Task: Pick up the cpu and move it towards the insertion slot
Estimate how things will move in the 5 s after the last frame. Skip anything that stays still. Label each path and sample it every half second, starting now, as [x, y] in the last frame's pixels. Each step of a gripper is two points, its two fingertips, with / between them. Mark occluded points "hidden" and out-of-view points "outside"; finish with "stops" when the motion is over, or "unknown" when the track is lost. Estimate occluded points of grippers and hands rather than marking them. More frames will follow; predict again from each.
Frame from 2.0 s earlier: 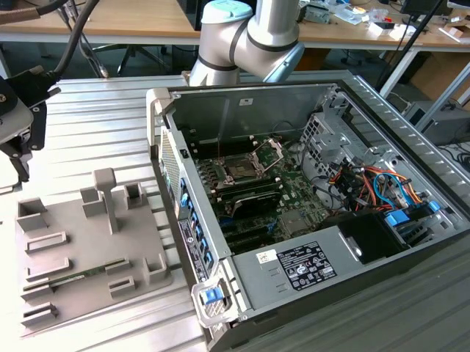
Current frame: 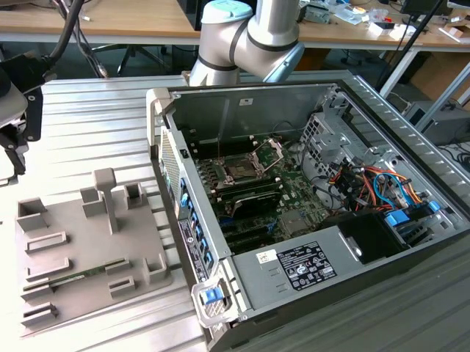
square silver CPU chip: [0, 169] [0, 165] [0, 161] [0, 157] [0, 153] [0, 152] stops
gripper: [37, 185]/outside [35, 182]/outside [33, 179]/outside [31, 175]/outside [29, 172]/outside [28, 170]/outside [29, 169]/outside [31, 169]/outside [32, 169]/outside [35, 168]/outside [39, 168]/outside

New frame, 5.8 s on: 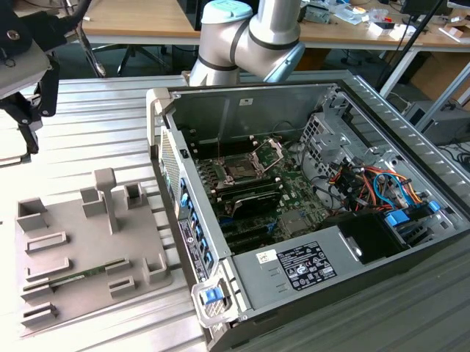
square silver CPU chip: [3, 149] [8, 149] [11, 148] [13, 148] [15, 147] [16, 147] [17, 147] [18, 147] stops
gripper: [48, 166]/[1, 178] [52, 165]/[6, 177] [55, 165]/[9, 177] [56, 165]/[11, 177] [58, 164]/[12, 176] [59, 164]/[13, 176] [59, 164]/[14, 176] [60, 164]/[15, 176] stops

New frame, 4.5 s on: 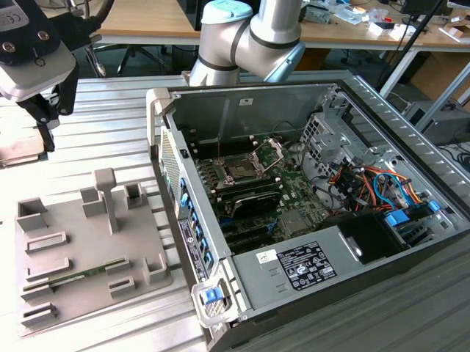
square silver CPU chip: [20, 147] [22, 147] [24, 147] [26, 146] [28, 146] [30, 146] [32, 145] [34, 145] [37, 145] [39, 145] [41, 144]
gripper: [62, 164]/[17, 175] [63, 164]/[18, 175] [65, 163]/[20, 175] [67, 163]/[22, 175] [69, 163]/[24, 174] [71, 162]/[27, 174] [73, 162]/[28, 173] [75, 162]/[31, 173] [77, 161]/[33, 173] stops

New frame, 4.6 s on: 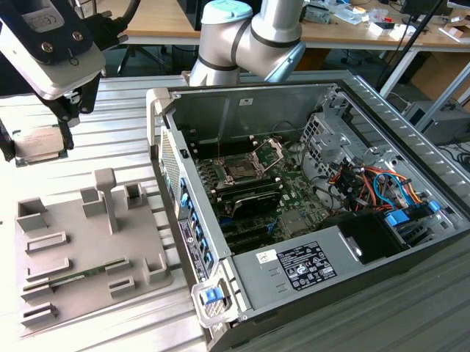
square silver CPU chip: [40, 144] [41, 144] [44, 144] [47, 144] [50, 143] [52, 143] [54, 143] [55, 143] [57, 142] stops
gripper: [79, 161]/[35, 172] [80, 161]/[37, 172] [82, 160]/[39, 172] [85, 160]/[42, 171] [87, 159]/[44, 171] [89, 159]/[46, 170] [90, 159]/[48, 170] [92, 159]/[49, 170] [93, 158]/[51, 170] stops

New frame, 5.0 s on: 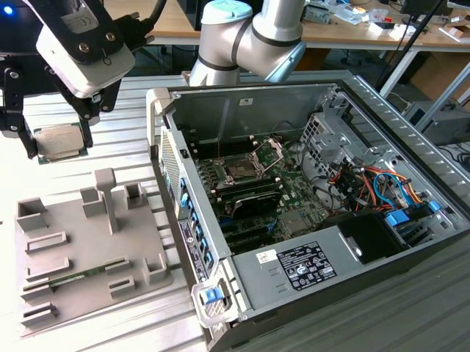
square silver CPU chip: [60, 142] [64, 142] [67, 142] [69, 142] [72, 141] [76, 141] [80, 141] [85, 140] [91, 139] [95, 138] [100, 138]
gripper: [96, 158]/[54, 169] [99, 158]/[57, 169] [101, 157]/[59, 168] [103, 157]/[62, 168] [106, 156]/[65, 167] [109, 156]/[68, 167] [112, 155]/[71, 166] [116, 155]/[75, 165] [121, 154]/[81, 164] [125, 153]/[86, 164] [130, 152]/[92, 163]

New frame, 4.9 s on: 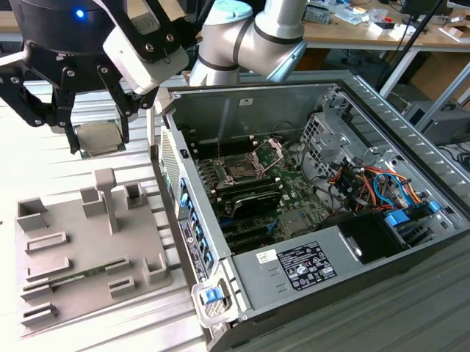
square silver CPU chip: [99, 138] [105, 137] [109, 137] [113, 136] [116, 136] [121, 136] [127, 136] [133, 135] [139, 135] [143, 134] [145, 134]
gripper: [129, 152]/[90, 163] [135, 152]/[96, 162] [138, 151]/[100, 161] [141, 151]/[103, 161] [143, 150]/[105, 160] [146, 150]/[109, 160] [150, 149]/[113, 159] [158, 148]/[121, 158] [163, 147]/[128, 157] [166, 147]/[131, 156] [167, 146]/[132, 156]

